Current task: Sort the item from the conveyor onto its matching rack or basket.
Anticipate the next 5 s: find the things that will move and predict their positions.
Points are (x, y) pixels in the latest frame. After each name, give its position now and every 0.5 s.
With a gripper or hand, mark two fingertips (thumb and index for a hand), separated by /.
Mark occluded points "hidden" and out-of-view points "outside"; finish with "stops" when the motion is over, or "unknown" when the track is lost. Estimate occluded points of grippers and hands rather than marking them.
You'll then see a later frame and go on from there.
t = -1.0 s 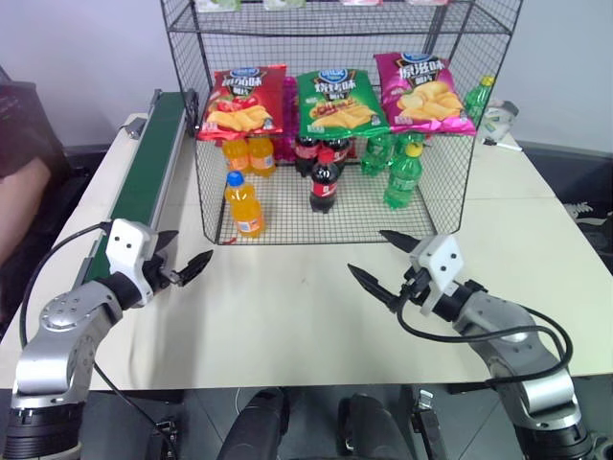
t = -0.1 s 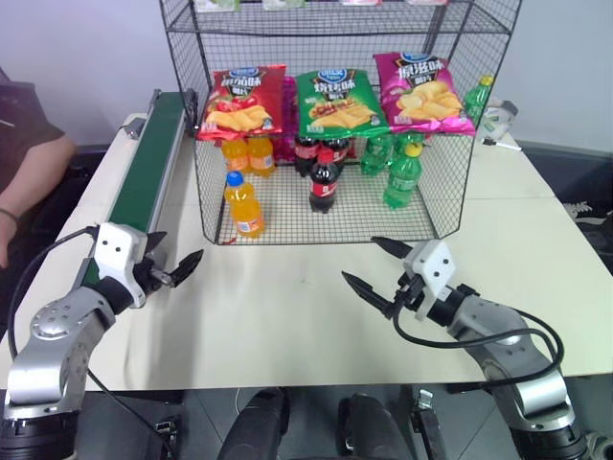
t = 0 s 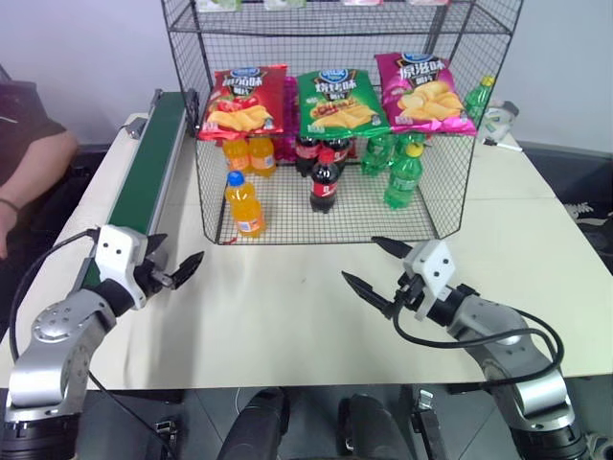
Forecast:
orange soda bottle with blue cap: (245, 206) (245, 206) (228, 196) (153, 142) (137, 93) (137, 105) (133, 122) (123, 141) (112, 165) (100, 190) (91, 210)
left gripper: (169, 234)/(205, 251) (162, 230)/(200, 247) (154, 224)/(194, 242) (151, 221)/(192, 237) (123, 219)/(169, 230) (78, 225)/(133, 227) (62, 233)/(123, 233) (61, 235)/(123, 235) (58, 230)/(120, 229) (51, 226)/(112, 224) (49, 224)/(106, 220)
right gripper: (341, 271)/(371, 238) (340, 272)/(370, 238) (339, 270)/(368, 237) (336, 267)/(366, 232) (332, 264)/(361, 229) (329, 262)/(358, 226) stops
person's hand: (4, 258)/(0, 264) (144, 207)/(155, 202) (209, 169)/(233, 148) (125, 121)/(165, 89) (105, 78)/(134, 70) (66, 94)/(79, 86) (20, 118)/(18, 134) outside outside outside outside

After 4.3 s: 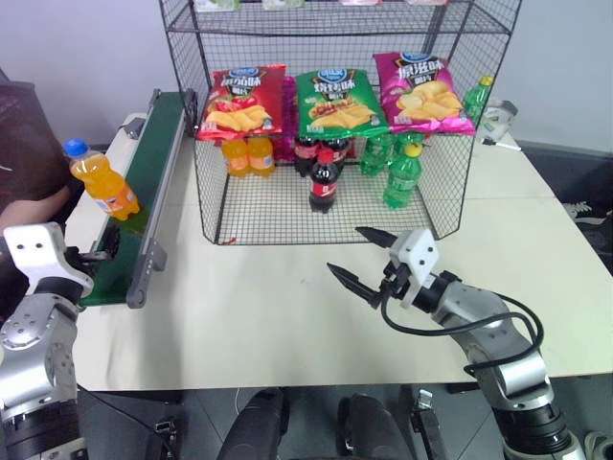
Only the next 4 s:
orange soda bottle with blue cap: (103, 182) (95, 202) (86, 222) (91, 222) (181, 201) (239, 204) (248, 200) stops
left gripper: (52, 227)/(115, 225) (50, 225)/(108, 221) (48, 222)/(102, 218) (59, 205)/(110, 200) (157, 186)/(202, 185) (220, 190)/(257, 191) (230, 187)/(264, 187) stops

